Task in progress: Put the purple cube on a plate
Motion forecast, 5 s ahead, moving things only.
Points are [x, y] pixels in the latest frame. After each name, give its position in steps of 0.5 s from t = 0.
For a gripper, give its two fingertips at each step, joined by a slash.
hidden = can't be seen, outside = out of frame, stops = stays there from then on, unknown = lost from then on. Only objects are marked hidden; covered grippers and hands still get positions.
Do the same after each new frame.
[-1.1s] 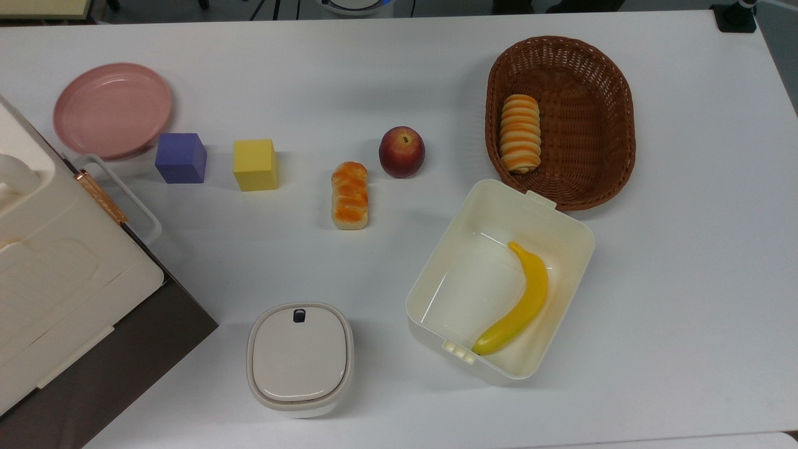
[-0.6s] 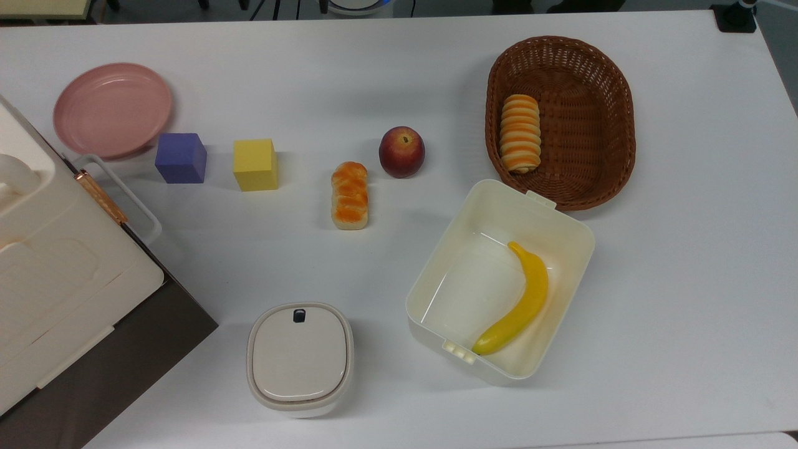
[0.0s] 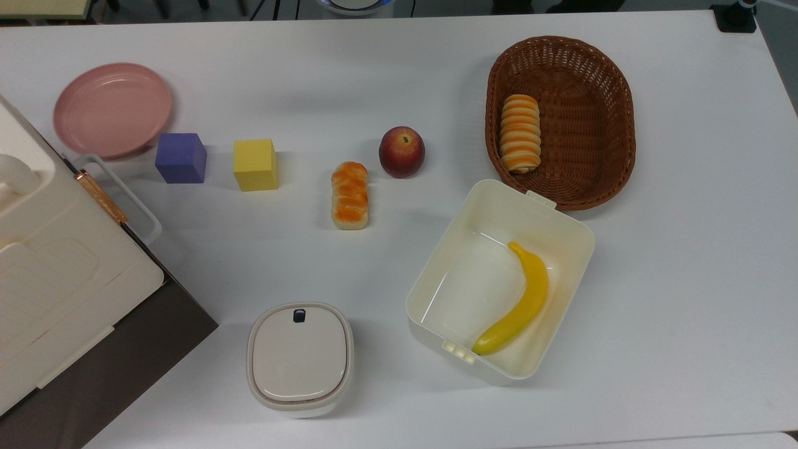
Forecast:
purple cube: [181, 158] [181, 158] [181, 158] [181, 158] [181, 158] [179, 156] [152, 130] [116, 101] [108, 108] [108, 118] [108, 118]
gripper: [163, 14]/[235, 11] [98, 63]/[163, 61] [117, 112]/[175, 106] [139, 140]/[192, 133] [152, 154]/[205, 146] [163, 165]/[197, 162] [137, 134]/[169, 132] [89, 98]/[122, 96] [59, 85]/[113, 83] [92, 93]/[151, 93] [217, 109]/[281, 114]

